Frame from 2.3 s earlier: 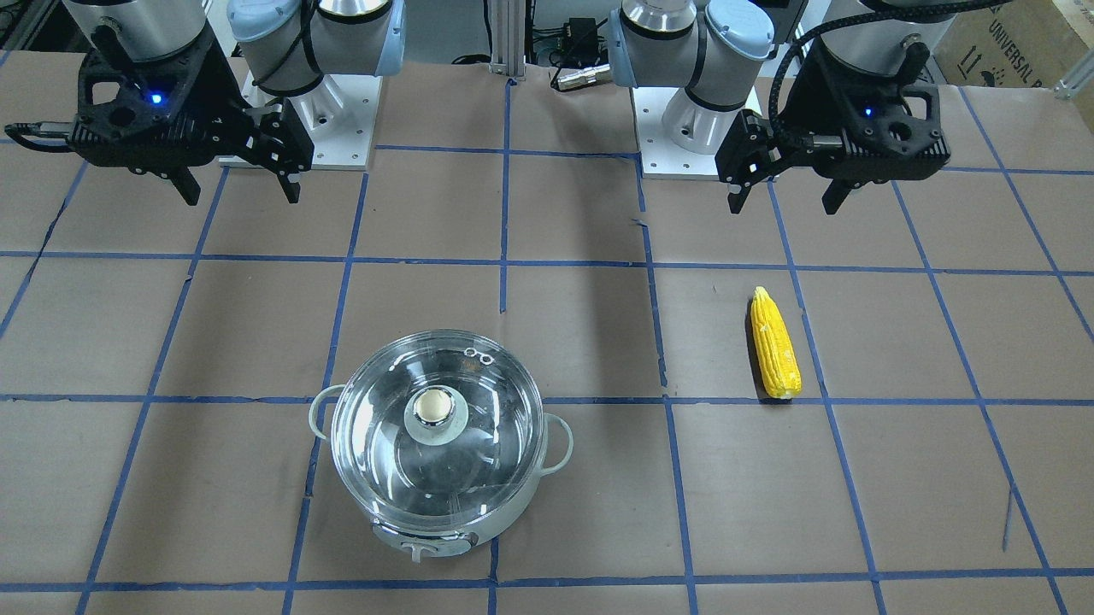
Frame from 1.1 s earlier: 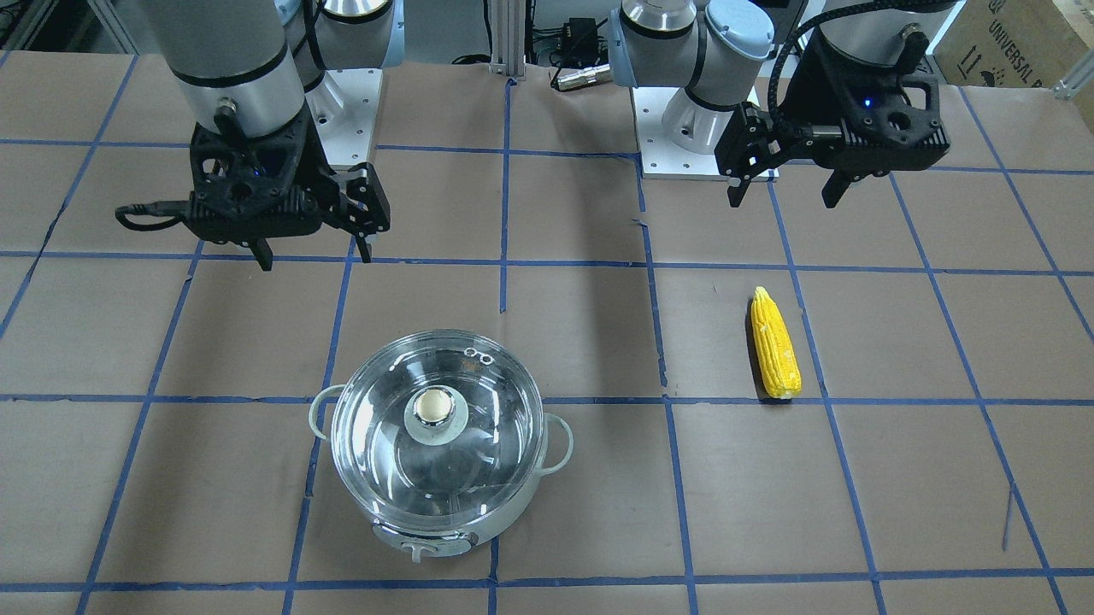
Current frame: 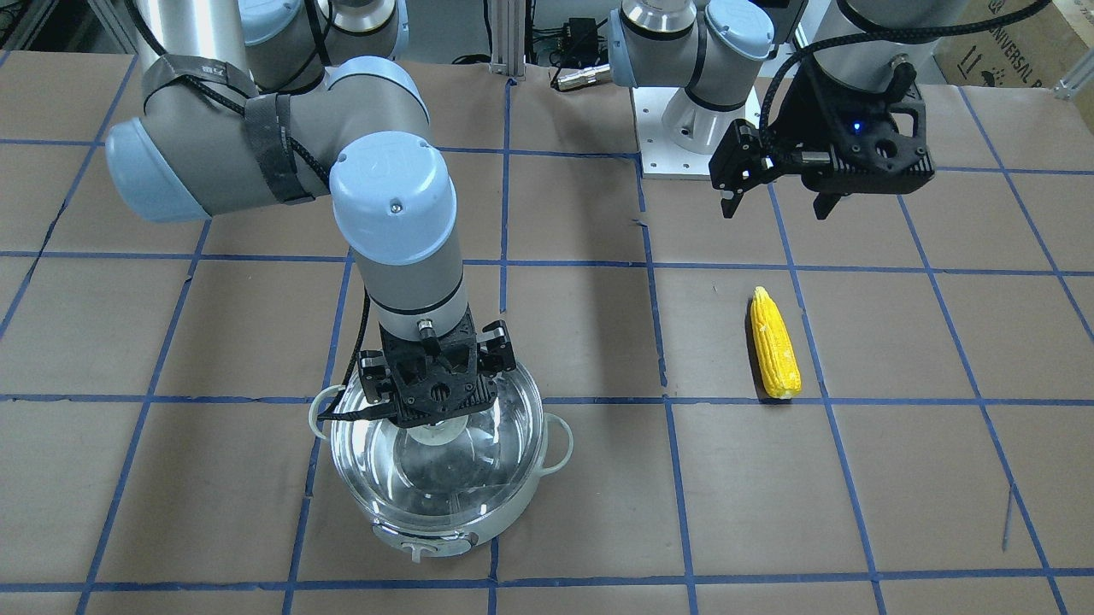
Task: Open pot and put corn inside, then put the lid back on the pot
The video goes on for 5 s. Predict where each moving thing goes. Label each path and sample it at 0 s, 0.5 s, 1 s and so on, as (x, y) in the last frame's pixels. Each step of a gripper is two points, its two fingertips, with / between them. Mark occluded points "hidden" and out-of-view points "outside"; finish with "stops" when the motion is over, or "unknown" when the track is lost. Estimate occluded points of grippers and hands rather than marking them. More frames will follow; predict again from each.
glass pot lid with knob: (438, 425) (438, 425) (438, 425) (438, 425) (438, 425) (438, 425) (436, 426) (435, 427) (408, 424) (315, 416) (222, 407)
robot's left gripper: (813, 213)/(729, 212) (807, 238)/(726, 236) (839, 263)/(761, 262) (847, 284)/(777, 281) (817, 304)/(753, 301) (800, 302)/(740, 300) (788, 303)/(730, 300) (786, 304)/(729, 302) (813, 325)/(756, 323) (808, 350)/(755, 347) (795, 363)/(762, 361)
robot's right gripper: (477, 391)/(401, 406) (476, 393)/(405, 410) (474, 391)/(403, 408) (469, 398)/(400, 414) (471, 410)/(400, 426) (471, 411)/(406, 427) (462, 412)/(412, 424) (453, 414)/(412, 425) (437, 414)/(394, 424) (340, 394)/(287, 401) (233, 388)/(173, 391)

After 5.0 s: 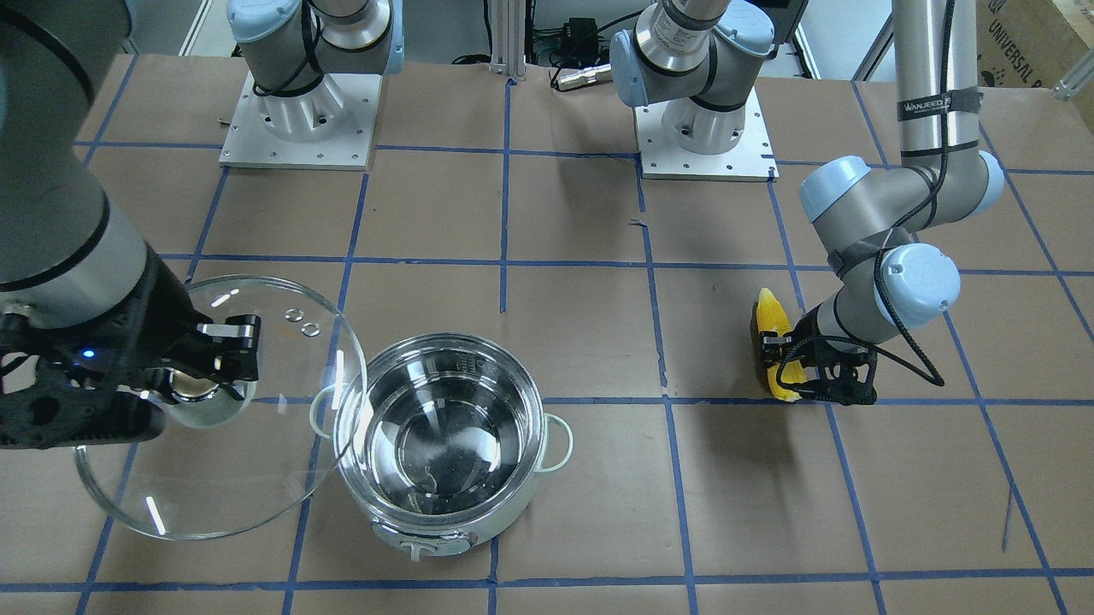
glass pot lid with knob: (222, 407) (125, 390) (69, 383) (50, 395) (44, 414) (38, 433) (53, 445) (148, 441) (274, 432) (361, 427) (399, 427)
yellow corn cob: (776, 345) (764, 342) (694, 351) (615, 378) (534, 411) (454, 445) (430, 445) stops
robot's left gripper: (795, 363)/(762, 361) (778, 360)/(760, 358) (711, 367)/(691, 368) (577, 401)/(554, 401) (483, 435)/(462, 433) (500, 451)/(443, 445) (584, 436)/(503, 423) (749, 334)/(666, 317) (795, 199)/(710, 190) (798, 186)/(713, 181) (802, 191)/(717, 191)
robot's right gripper: (233, 388)/(173, 391) (131, 373)/(70, 371) (64, 364)/(3, 361) (55, 365)/outside (40, 386)/outside (33, 407)/outside (43, 419)/outside (154, 425)/(92, 425) (293, 412)/(239, 411) (389, 423)/(342, 423) (421, 428)/(376, 428)

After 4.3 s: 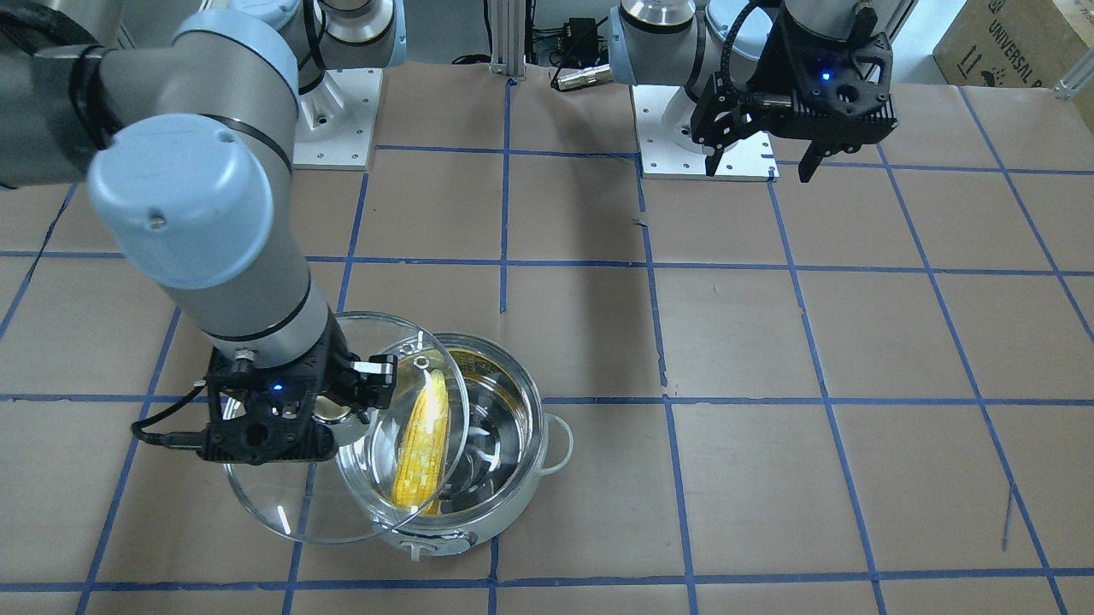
glass pot lid with knob: (345, 427) (383, 427) (420, 427) (433, 427) stops
robot's right gripper: (354, 416)/(305, 416) (411, 429)/(366, 428) (438, 423)/(394, 423) (447, 421)/(403, 421) (450, 421)/(407, 421) (453, 423)/(410, 424) (452, 423)/(410, 424) (453, 421)/(411, 422) (453, 421)/(411, 421) (469, 416)/(391, 418) (462, 414)/(382, 416)

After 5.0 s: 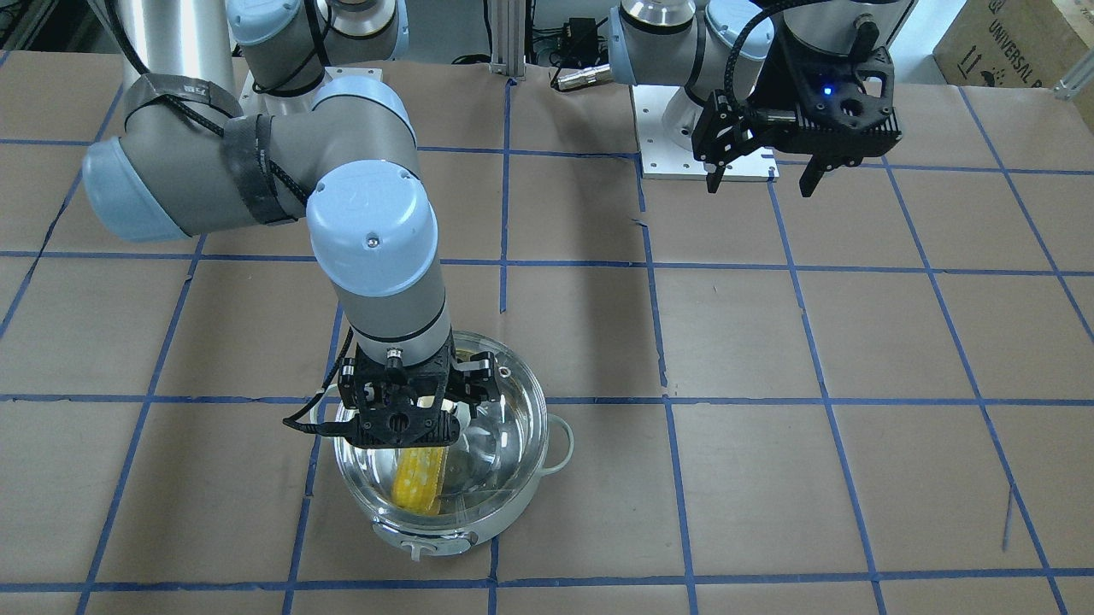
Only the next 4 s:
robot's right gripper: (462, 414)/(382, 416) (416, 398)/(327, 398) (352, 308)/(253, 306) (322, 171)/(229, 162) (302, 169)/(206, 161) (305, 206)/(204, 204) (303, 249)/(199, 247) (313, 259)/(215, 258) (313, 256)/(216, 255)

